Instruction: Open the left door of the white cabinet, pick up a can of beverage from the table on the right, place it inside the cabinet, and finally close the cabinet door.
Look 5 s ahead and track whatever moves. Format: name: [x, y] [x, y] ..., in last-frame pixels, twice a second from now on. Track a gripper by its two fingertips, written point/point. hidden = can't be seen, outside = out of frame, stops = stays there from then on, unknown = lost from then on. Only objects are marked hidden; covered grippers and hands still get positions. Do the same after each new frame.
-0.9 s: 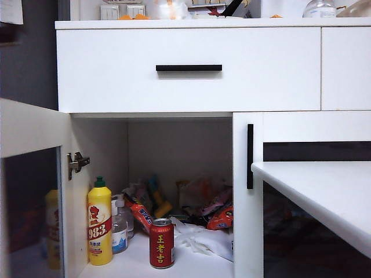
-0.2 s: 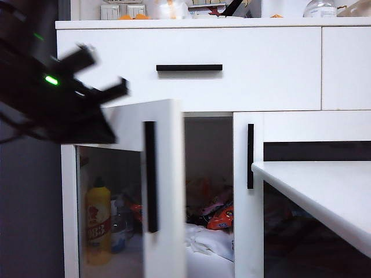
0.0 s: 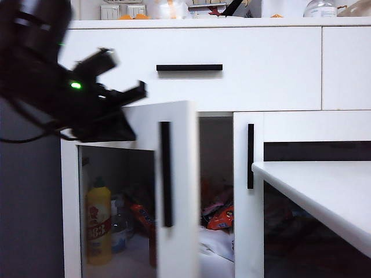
white cabinet door with glass panel: [131, 193] [139, 194] [147, 195] stops
robot's left gripper: [133, 136]/[134, 136] [165, 137]/[165, 137] [178, 152]/[179, 152] [182, 146]/[183, 146] [169, 144]/[169, 144] [173, 30]/[173, 30] outside [8, 31]/[8, 31] [13, 115]/[14, 115] [9, 120]/[10, 120] outside
robot's right gripper: outside outside outside outside outside outside outside outside [352, 107]/[369, 112] outside outside

